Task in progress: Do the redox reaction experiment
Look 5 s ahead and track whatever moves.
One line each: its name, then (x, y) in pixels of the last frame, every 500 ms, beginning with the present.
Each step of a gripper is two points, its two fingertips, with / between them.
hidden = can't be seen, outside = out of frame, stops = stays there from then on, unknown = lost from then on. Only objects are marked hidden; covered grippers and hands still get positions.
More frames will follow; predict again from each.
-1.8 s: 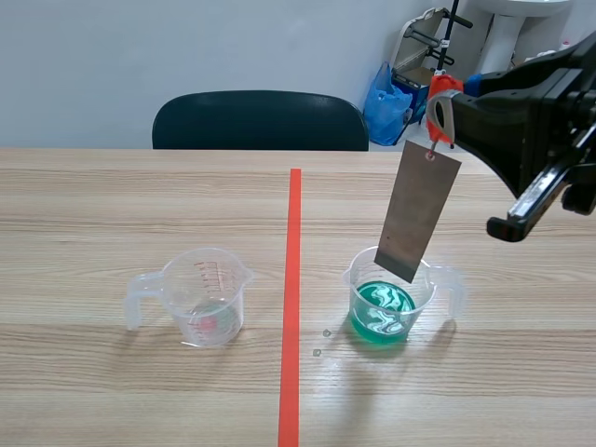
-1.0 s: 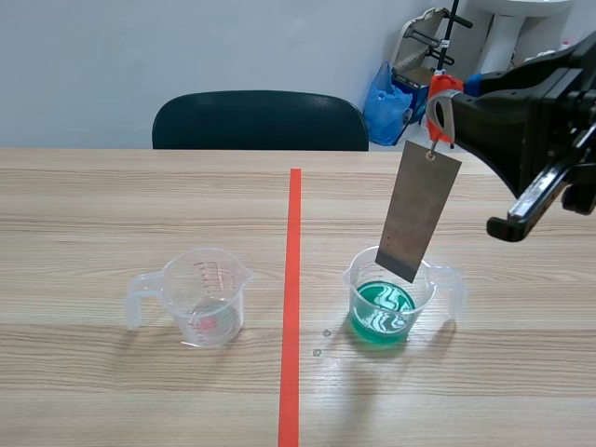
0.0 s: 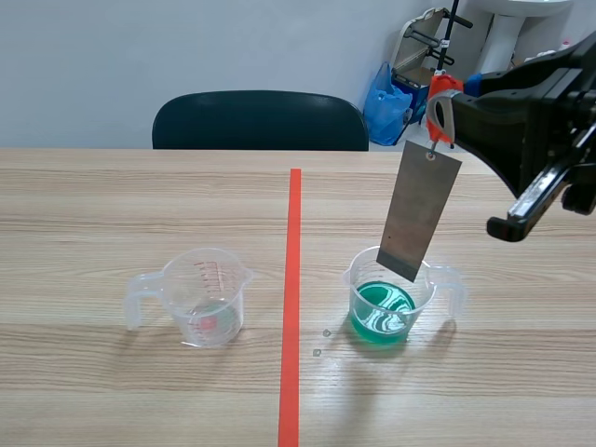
robot's left gripper: outside outside outside outside outside (186, 236)/(186, 236) (322, 227)/(322, 227) (356, 222)/(356, 222) (355, 222)/(355, 222) (253, 227)/(253, 227) outside

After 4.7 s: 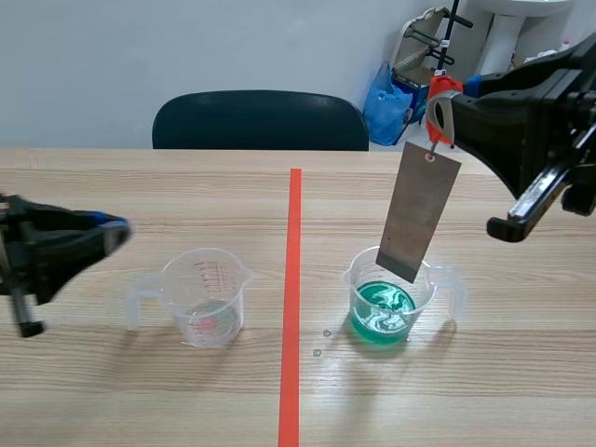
robot's left gripper: (120, 227)/(120, 227) outside outside outside outside outside outside stops

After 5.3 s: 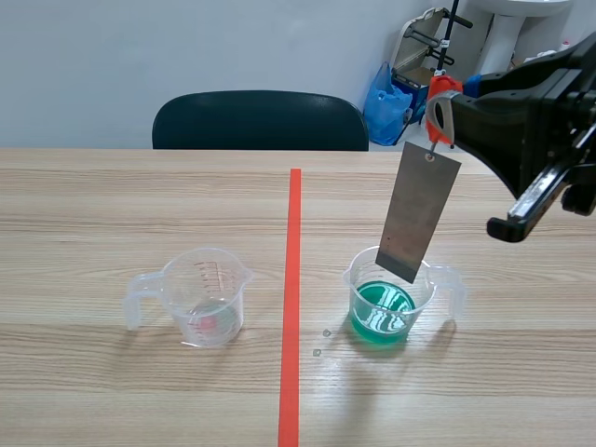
metal plate with red hanging tab: (422, 195) (399, 172) (294, 144) (219, 151) (165, 182) (164, 192) (176, 197) stops
robot's right gripper: (443, 101)/(444, 100) (414, 80)/(415, 79) (304, 12)/(305, 11) (205, 61)/(206, 60) (134, 77)/(135, 76) (139, 109)/(140, 109) (152, 108)/(153, 107) (149, 103)/(150, 102) stops

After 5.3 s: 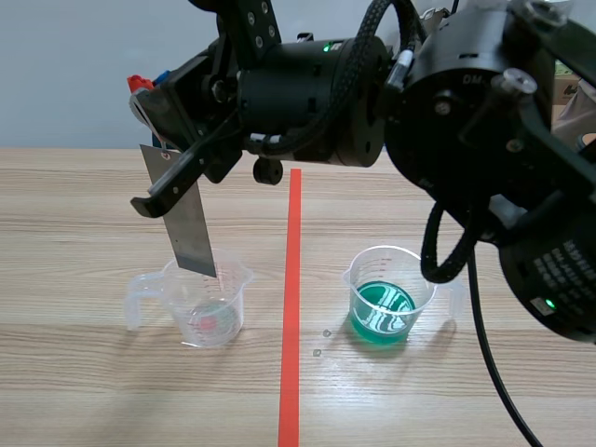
metal plate with red hanging tab: (174, 194) (174, 194) (174, 194) (173, 193) (182, 207) (193, 225) (204, 243) (204, 254) (202, 254) (197, 265) (191, 286)
robot's right gripper: (146, 99)/(148, 98) (146, 99)/(148, 98) (146, 99)/(148, 98) (146, 98)/(147, 98) (146, 97)/(147, 96) (171, 145)/(172, 144) (183, 177)/(184, 176) (190, 201)/(191, 200) (183, 189)/(184, 188) (181, 198)/(185, 190) (156, 269)/(195, 181)

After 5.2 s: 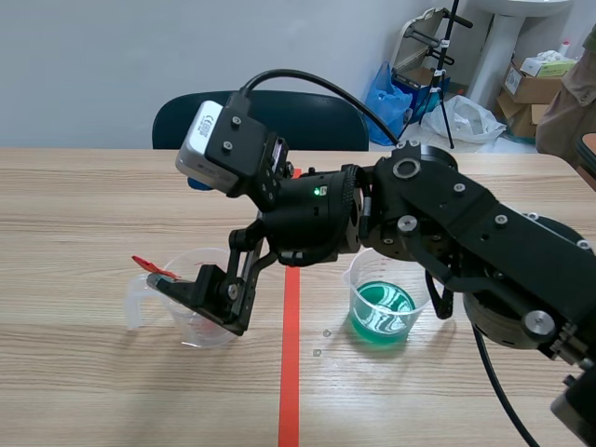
metal plate with red hanging tab: (188, 294) (188, 294) (188, 294) (188, 294) (188, 294) (188, 294) (188, 294) (188, 294) (187, 298) (183, 307) (181, 315)
robot's right gripper: (156, 269)/(195, 181) (156, 269)/(195, 181) (156, 269)/(195, 181) (156, 269)/(195, 181) (156, 269)/(195, 181) (156, 269)/(195, 181) (156, 269)/(195, 181) (157, 270)/(195, 182) (141, 282)/(180, 189) (84, 348)/(139, 228) (177, 250)/(253, 148)

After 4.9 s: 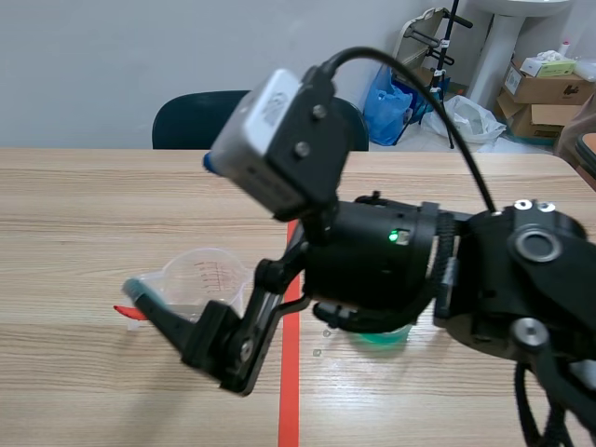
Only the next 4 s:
robot's right gripper: (143, 271)/(218, 160) (283, 235)/(362, 151) (341, 247)/(438, 158) (350, 246)/(446, 157) stops

